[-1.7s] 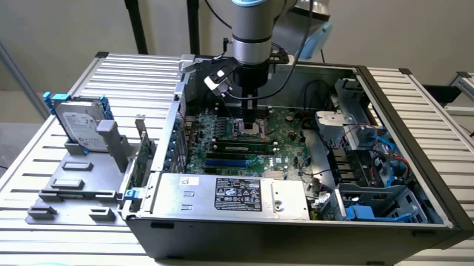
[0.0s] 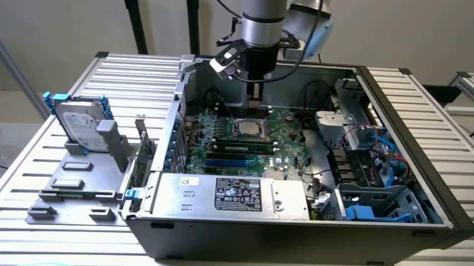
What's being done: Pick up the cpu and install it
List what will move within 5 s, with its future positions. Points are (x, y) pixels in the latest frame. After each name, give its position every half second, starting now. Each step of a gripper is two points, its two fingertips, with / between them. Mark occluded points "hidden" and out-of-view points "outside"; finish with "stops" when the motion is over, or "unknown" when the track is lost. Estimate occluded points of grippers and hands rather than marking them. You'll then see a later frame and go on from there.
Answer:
gripper: (251, 114)/(251, 114) (258, 112)/(258, 112) (267, 111)/(267, 111) (274, 109)/(274, 109) (281, 110)/(281, 110) (290, 112)/(289, 111) (292, 115)/(292, 114) (292, 117)/(292, 117) (291, 119)/(291, 119) stops

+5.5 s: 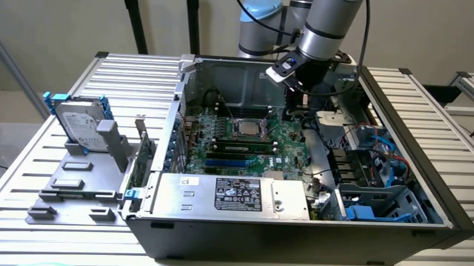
metal CPU socket retention plate: (273, 122) (270, 121) (267, 119) (264, 119) (260, 119) (256, 121) (252, 124) (251, 126) stops
gripper: (285, 121)/(285, 120) (282, 120)/(282, 120) (277, 120)/(277, 120) (270, 120)/(270, 120) (262, 121)/(262, 121) (254, 122)/(254, 121) (244, 124)/(244, 124) (235, 125)/(235, 125) (233, 127)/(233, 127) stops

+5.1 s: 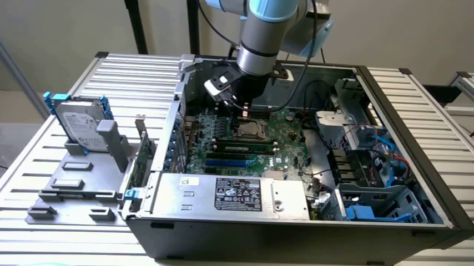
gripper: (233, 130)/(233, 130) (232, 131)/(232, 130) (233, 130)/(233, 129) (232, 128)/(232, 128) (229, 126)/(229, 126) (222, 123)/(222, 123) (219, 122)/(219, 121) stops

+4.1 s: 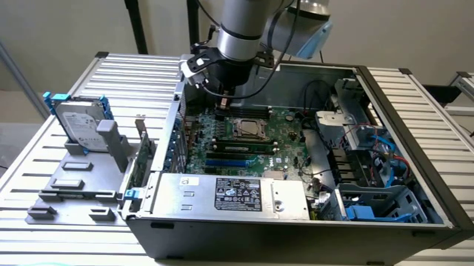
gripper: (219, 120)/(219, 120) (219, 120)/(219, 119) (219, 118)/(219, 117) (219, 113)/(219, 113) stops

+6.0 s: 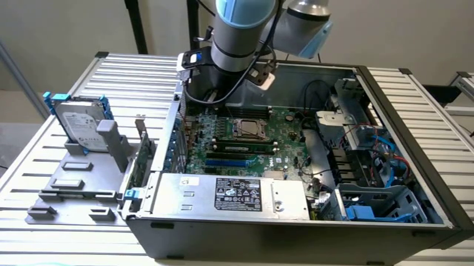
thin metal socket lever: (228, 110) (228, 110) (228, 110) (228, 110) (228, 110) (230, 109) (234, 109) (238, 109) (242, 111) stops
gripper: (219, 106)/(219, 106) (217, 106)/(217, 106) (216, 103)/(216, 103) (216, 102)/(216, 101) (217, 101)/(218, 101) (221, 100)/(221, 100) (226, 100)/(227, 100) (233, 101)/(233, 101) (235, 102)/(235, 102) (235, 103)/(236, 103) (235, 106)/(235, 106)

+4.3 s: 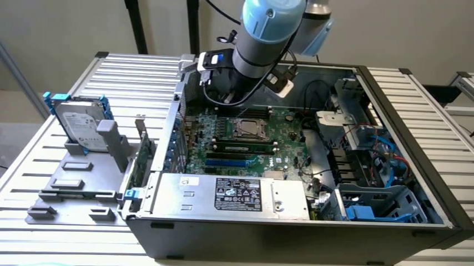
gripper: (235, 103)/(235, 103) (236, 105)/(236, 104) (235, 108)/(235, 107) (235, 111)/(235, 110) (234, 112)/(234, 112) (234, 114)/(234, 114) (234, 115)/(234, 114) stops

